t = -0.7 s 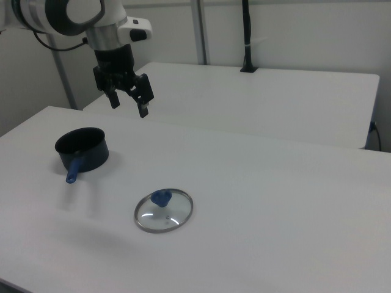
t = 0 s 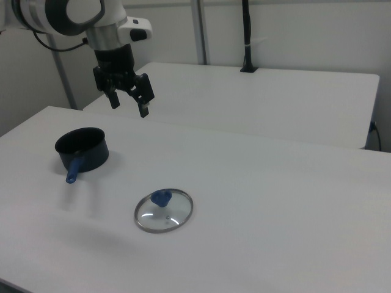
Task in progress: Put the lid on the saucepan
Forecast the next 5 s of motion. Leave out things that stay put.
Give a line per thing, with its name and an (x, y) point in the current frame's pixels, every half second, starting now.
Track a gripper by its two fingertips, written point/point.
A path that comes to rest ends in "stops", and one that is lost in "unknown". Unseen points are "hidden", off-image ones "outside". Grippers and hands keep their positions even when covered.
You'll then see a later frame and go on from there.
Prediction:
glass lid with blue knob: (164, 210) (164, 210) (164, 210) (163, 208) (163, 207) (157, 190) (130, 151) (89, 117) (82, 125) (76, 132) (75, 139)
gripper: (145, 115)/(118, 108) (164, 147)/(131, 148) (179, 188)/(152, 186) (178, 196)/(151, 193) (173, 201)/(148, 197) (172, 186)/(154, 183) (142, 133)/(125, 131) (95, 111)/(82, 107) (80, 124)/(67, 120) (82, 126)/(69, 122) (82, 132)/(69, 128)

